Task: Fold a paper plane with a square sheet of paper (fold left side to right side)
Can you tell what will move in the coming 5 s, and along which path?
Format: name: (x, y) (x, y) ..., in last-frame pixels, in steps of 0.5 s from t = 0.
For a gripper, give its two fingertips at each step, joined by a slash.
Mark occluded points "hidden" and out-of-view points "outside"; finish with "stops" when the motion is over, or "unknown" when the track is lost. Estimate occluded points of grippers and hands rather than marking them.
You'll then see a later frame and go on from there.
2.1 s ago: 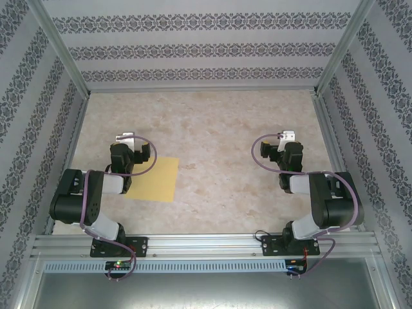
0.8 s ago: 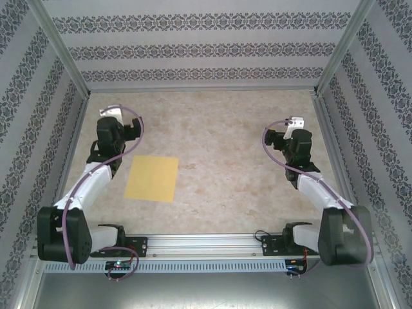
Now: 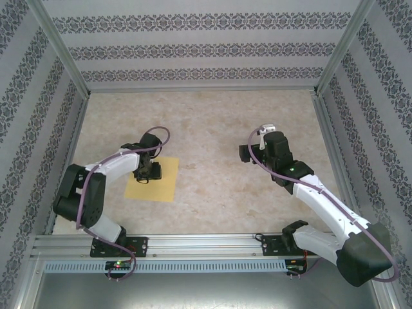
yellow square paper sheet: (153, 178) (164, 170) (198, 154) (198, 154) (198, 154) (198, 154) (197, 154) (202, 146) (212, 132) stops
robot's left gripper: (147, 177)/(157, 177) (161, 170)/(170, 171) (195, 154)/(203, 155) (182, 149)/(190, 148) (180, 160)/(187, 158) (180, 161)/(186, 160) (181, 160)/(187, 159) (170, 146)/(180, 144) (169, 119)/(179, 121) (192, 114)/(195, 122) (198, 121)/(198, 122)
robot's right gripper: (244, 147)/(267, 144) (244, 148)/(268, 145) (246, 148)/(269, 147) (229, 144)/(250, 145) (206, 141)/(226, 141) (204, 146)/(224, 146) (199, 151)/(211, 151) (202, 148)/(206, 148) (216, 130)/(218, 128) (214, 134)/(215, 131) (225, 128)/(232, 123)

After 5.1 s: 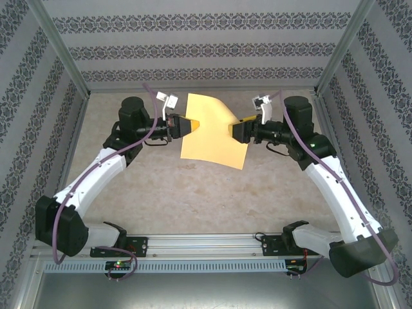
yellow square paper sheet: (214, 131) (212, 156) (205, 164) (205, 168) (208, 168) (210, 168) stops
robot's left gripper: (199, 124)/(199, 124) (199, 150)/(199, 150) (191, 160)/(191, 160) (187, 164)/(187, 164) (191, 158)/(198, 155) (204, 158)/(210, 155) (206, 156)/(209, 154) (207, 156)/(210, 155) (198, 155)/(206, 153) (200, 168)/(209, 166) (200, 168)/(207, 167)
robot's right gripper: (229, 128)/(239, 123) (239, 137)/(244, 137) (224, 153)/(224, 153) (220, 166)/(220, 166) (220, 167)/(220, 167) (220, 165)/(221, 165) (216, 155)/(222, 158) (215, 161)/(216, 162) (220, 165)/(220, 165) (222, 167)/(222, 167) (227, 160)/(232, 162)

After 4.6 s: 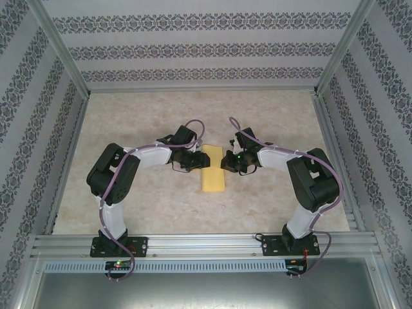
robot's left gripper: (201, 168)/(209, 166) (200, 168)/(207, 167) (200, 169)/(207, 168) (200, 169)/(207, 168) (200, 169)/(207, 168) (200, 169)/(208, 168) (201, 169)/(208, 168) (201, 169)/(208, 168) (200, 169)/(208, 168) (200, 168)/(208, 168) (205, 158)/(211, 158)
robot's right gripper: (222, 167)/(222, 167) (230, 160)/(235, 162) (233, 166)/(237, 167) (233, 166)/(237, 167) (233, 165)/(237, 167) (233, 166)/(237, 167) (232, 166)/(235, 167) (228, 168)/(228, 168) (221, 170)/(221, 170) stops

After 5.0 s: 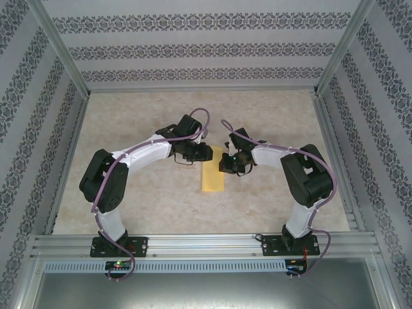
robot's left gripper: (205, 158)/(211, 158) (207, 170)/(211, 170) (203, 172)/(207, 172) (200, 165)/(203, 164) (210, 169)/(213, 169) (210, 170)/(213, 169) (210, 170)/(213, 169) (208, 171)/(212, 171) (206, 179)/(209, 180) (204, 190)/(207, 191) (203, 190)/(206, 190)
robot's right gripper: (221, 171)/(221, 171) (221, 171)/(221, 171) (221, 171)/(221, 171) (221, 171)/(221, 171) (221, 171)/(221, 171) (222, 161)/(222, 161) (215, 155)/(215, 155) stops

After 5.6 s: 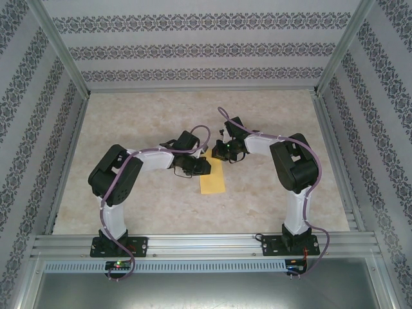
robot's left gripper: (208, 173)/(210, 173) (208, 174)/(210, 174) (208, 174)/(211, 174) (210, 167)/(213, 167) (208, 166)/(211, 166) (205, 163)/(207, 162) (202, 152)/(205, 152) (197, 139)/(200, 139) (198, 145)/(200, 145) (211, 169)/(213, 168) (209, 169)/(211, 168)
robot's right gripper: (214, 157)/(214, 157) (215, 148)/(218, 149) (220, 179)/(220, 179) (220, 185)/(221, 185) stops

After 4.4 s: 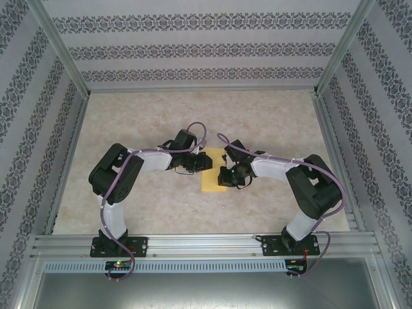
robot's left gripper: (211, 167)/(213, 167) (209, 169)/(211, 169) (199, 160)/(201, 160) (193, 155)/(196, 154) (205, 182)/(207, 181) stops
robot's right gripper: (221, 185)/(221, 185) (221, 185)/(221, 185) (221, 184)/(221, 184) (221, 166)/(233, 168) (231, 162)/(245, 169) (230, 170)/(243, 177) (224, 182)/(233, 187) (222, 185)/(229, 189) (220, 185)/(227, 189) (220, 185)/(226, 189) (218, 180)/(224, 184)

